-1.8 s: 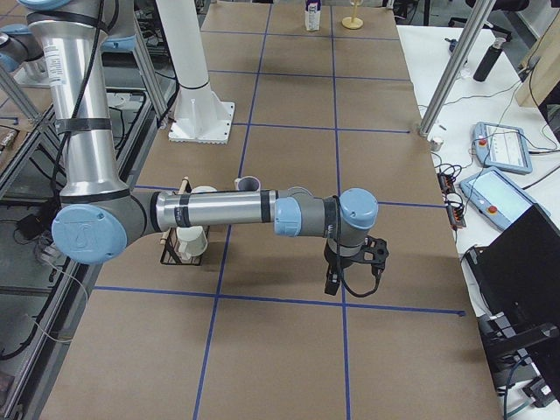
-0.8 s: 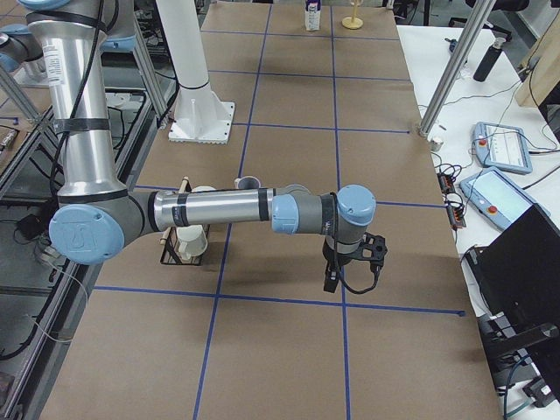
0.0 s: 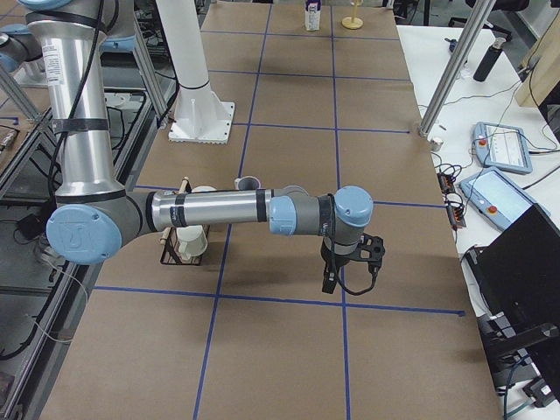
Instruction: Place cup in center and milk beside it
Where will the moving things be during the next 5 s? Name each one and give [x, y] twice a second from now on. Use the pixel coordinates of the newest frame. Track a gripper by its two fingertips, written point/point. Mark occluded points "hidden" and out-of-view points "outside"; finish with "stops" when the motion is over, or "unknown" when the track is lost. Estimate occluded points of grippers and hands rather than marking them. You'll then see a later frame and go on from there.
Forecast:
robot's right gripper: [331, 259]/[327, 288] [336, 237]/[334, 265] [332, 198]/[335, 223] [305, 170]/[312, 194] [280, 175]/[288, 197] [266, 176]/[274, 197] [251, 183]/[260, 204] [248, 193]/[257, 213] [249, 193]/[252, 198] [263, 183]/[263, 184] [301, 149]/[301, 150]

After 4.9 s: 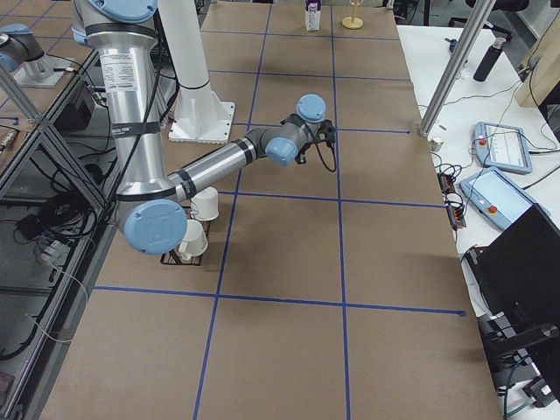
white cup with handle: hidden [327, 113] [329, 115] [332, 118] [334, 120] stops
robot's right gripper: [293, 158]/[293, 159] [323, 124]/[323, 125] [336, 118]/[336, 119] [334, 122]/[335, 123] [339, 112]/[342, 121] [352, 105]/[355, 122] [353, 108]/[356, 125] [352, 109]/[355, 126] [352, 111]/[354, 127] [351, 113]/[353, 129] [349, 116]/[352, 132]

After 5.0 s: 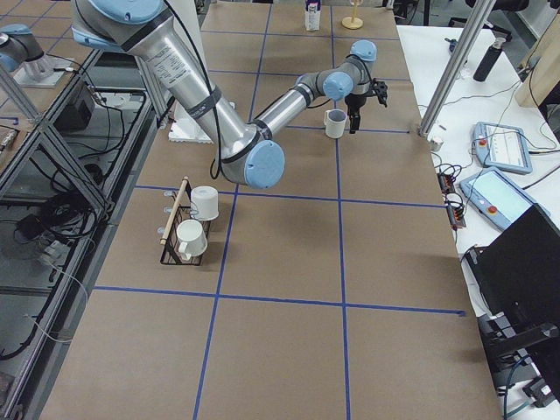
blue and white milk carton: [312, 14] [312, 14] [312, 14] [312, 14] [315, 11] [321, 7] [338, 6] [343, 29] [342, 62] [340, 83] [337, 95]
robot's left gripper: outside outside/[314, 1] outside/[314, 2] outside/[313, 3] outside/[314, 2] outside outside [346, 20]/[347, 25] [345, 52]/[347, 57] [344, 72]/[346, 77] [339, 83]/[340, 89]
robot's right gripper: [349, 116]/[352, 133] [349, 117]/[351, 133] [349, 117]/[351, 134] [348, 117]/[350, 134] [347, 118]/[350, 134] [346, 118]/[349, 135] [343, 119]/[345, 136] [344, 123]/[346, 141] [357, 147]/[359, 166] [359, 185]/[362, 207] [356, 205]/[359, 229]

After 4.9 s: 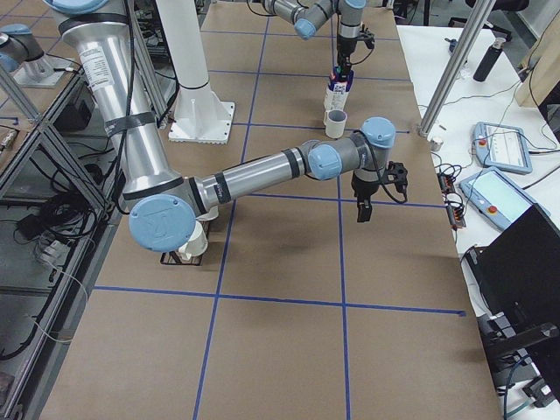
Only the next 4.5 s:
blue and white milk carton: [337, 94] [335, 99] [333, 103] stops
robot's left gripper: [339, 81]/[341, 87] [337, 89]/[339, 94] [339, 78]/[343, 89] [340, 43]/[341, 52] [341, 7]/[340, 16] outside outside outside outside outside
robot's right gripper: [356, 203]/[360, 226] [355, 211]/[358, 236] [354, 215]/[357, 240] [352, 226]/[354, 252] [343, 253]/[346, 281] [326, 278]/[330, 308] [320, 285]/[323, 315] [324, 280]/[325, 310] [327, 271]/[326, 301] [327, 269]/[326, 300]

